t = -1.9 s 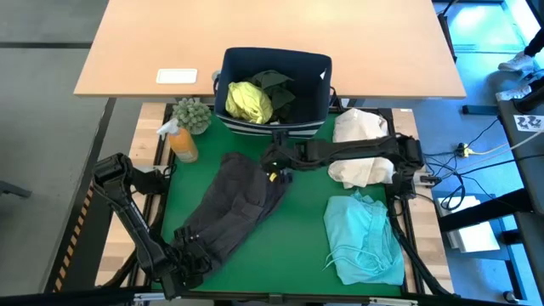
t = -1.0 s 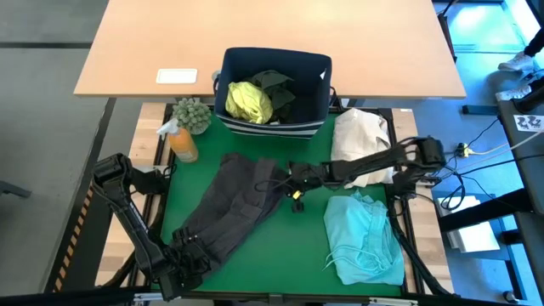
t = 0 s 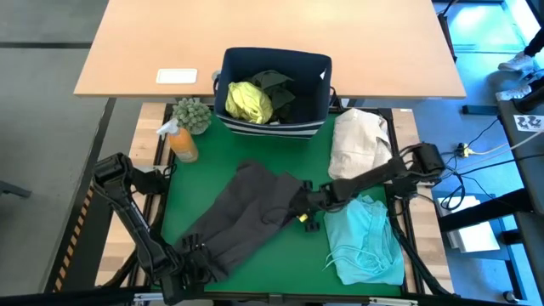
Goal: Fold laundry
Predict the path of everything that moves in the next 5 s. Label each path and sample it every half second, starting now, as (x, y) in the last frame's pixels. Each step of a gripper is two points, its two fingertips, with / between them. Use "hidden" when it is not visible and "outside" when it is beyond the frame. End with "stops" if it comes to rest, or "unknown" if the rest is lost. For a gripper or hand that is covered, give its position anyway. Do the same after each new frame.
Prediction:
robot's left gripper: (209, 262)/(210, 270) (217, 268)/(217, 276) (217, 266)/(217, 273) (212, 257)/(213, 261) (213, 248)/(214, 260) (211, 235)/(213, 249) (198, 214)/(204, 226) (170, 231)/(178, 241) (167, 228)/(174, 239) (191, 213)/(197, 225) (202, 201)/(207, 213)
robot's right gripper: (296, 211)/(296, 211) (304, 216)/(304, 216) (293, 203)/(293, 203) (284, 191)/(284, 191) (283, 193)/(283, 192) (280, 196)/(280, 196) (280, 189)/(280, 189) (280, 187)/(280, 187) (269, 181)/(269, 181) (269, 170)/(269, 170) (269, 174)/(269, 174)

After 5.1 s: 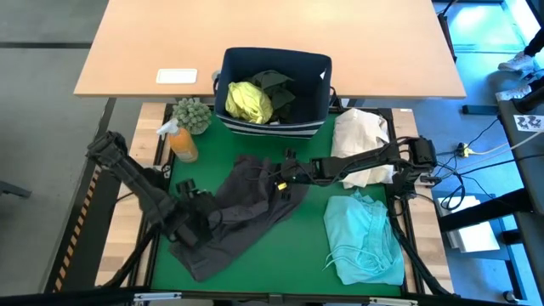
robot's left gripper: (205, 202)/(209, 214) (209, 194)/(211, 207) (206, 205)/(207, 216) (191, 222)/(192, 233) (177, 226)/(179, 236) (177, 215)/(180, 225) (185, 213)/(188, 223) (185, 232)/(186, 237) (184, 253)/(184, 254) (180, 237)/(182, 242) (175, 214)/(178, 224)
robot's right gripper: (268, 175)/(268, 175) (268, 177)/(268, 177) (268, 178)/(268, 178) (268, 176)/(268, 176) (267, 164)/(267, 164) (261, 187)/(261, 187) (261, 202)/(261, 202) (253, 207)/(253, 206) (247, 183)/(247, 183) (249, 185)/(249, 185) (249, 192)/(249, 192)

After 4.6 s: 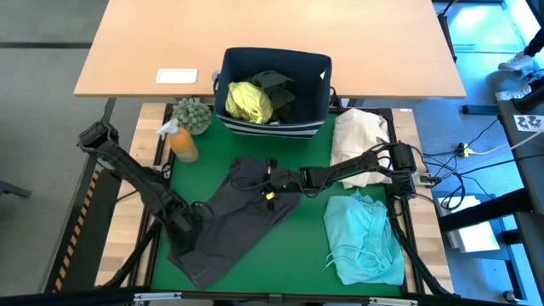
dark gray shorts: (233, 221) (234, 221) (235, 220) (242, 217) (258, 204) stops
robot's left gripper: (180, 233)/(182, 240) (174, 210)/(178, 219) (193, 219)/(196, 228) (183, 240)/(186, 250) (197, 242)/(199, 252) (207, 236)/(206, 247) (207, 231)/(205, 240) (206, 235)/(204, 243) (203, 238)/(199, 245) (209, 239)/(206, 248) (199, 230)/(197, 245)
robot's right gripper: (249, 185)/(249, 185) (250, 198)/(250, 198) (272, 217)/(272, 217) (284, 202)/(284, 202) (295, 179)/(295, 179) (289, 212)/(289, 212) (281, 228)/(281, 227) (279, 237)/(278, 232) (275, 240)/(272, 225) (273, 239)/(270, 224) (272, 236)/(270, 221)

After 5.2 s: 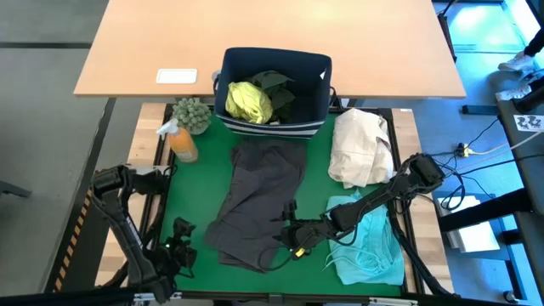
robot's left gripper: (194, 226)/(190, 239) (214, 227)/(207, 236) (227, 234)/(221, 240) (237, 229)/(235, 231) (253, 220)/(253, 220) (261, 210)/(261, 210) (262, 211)/(262, 211) (258, 217)/(258, 217) (261, 209)/(261, 209) (262, 206)/(262, 206) (260, 215)/(259, 215)
robot's right gripper: (272, 236)/(270, 221) (271, 235)/(269, 219) (271, 235)/(269, 220) (267, 258)/(263, 241) (270, 276)/(264, 259) (251, 274)/(247, 259) (255, 248)/(255, 247) (276, 248)/(276, 248) (266, 267)/(265, 265) (256, 243)/(255, 240) (279, 237)/(279, 237)

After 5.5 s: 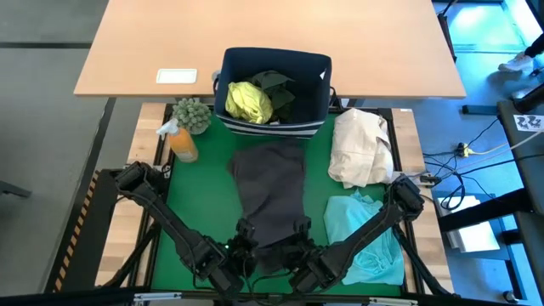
dark gray shorts: (270, 201) (271, 206) (275, 207) (283, 211) (285, 212) (284, 212) (280, 219) (275, 217) (271, 214) (269, 210) (267, 207)
robot's left gripper: (256, 247)/(256, 247) (258, 252)/(255, 258) (249, 217)/(249, 224) (255, 195)/(256, 201) (255, 201)/(254, 207) (253, 198)/(254, 204) (240, 191)/(240, 198) (233, 188)/(235, 194) (232, 189)/(233, 195) (215, 188)/(217, 193) (208, 168)/(212, 172)
robot's right gripper: (287, 235)/(287, 235) (299, 229)/(299, 229) (310, 237)/(310, 237) (328, 257)/(328, 257) (321, 277)/(321, 277) (317, 235)/(317, 235) (307, 253)/(307, 253) (285, 242)/(285, 242) (280, 213)/(280, 213) (278, 208)/(278, 208) (276, 217)/(276, 217)

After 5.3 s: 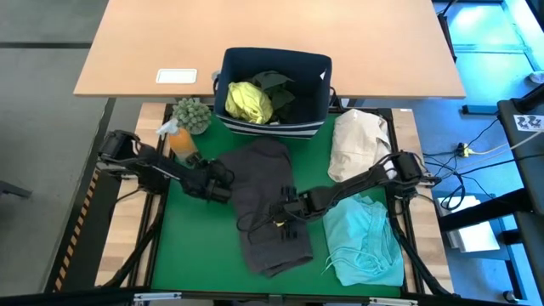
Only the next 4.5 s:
robot's left gripper: (211, 163)/(215, 168) (222, 187)/(225, 193) (220, 211)/(221, 218) stops
robot's right gripper: (277, 217)/(277, 216) (289, 204)/(289, 204) (317, 222)/(317, 222) (309, 238)/(309, 238) (302, 238)/(302, 238) (303, 260)/(296, 250) (312, 265)/(297, 250) (302, 251)/(289, 244) (294, 247)/(285, 242) (289, 245)/(288, 244)

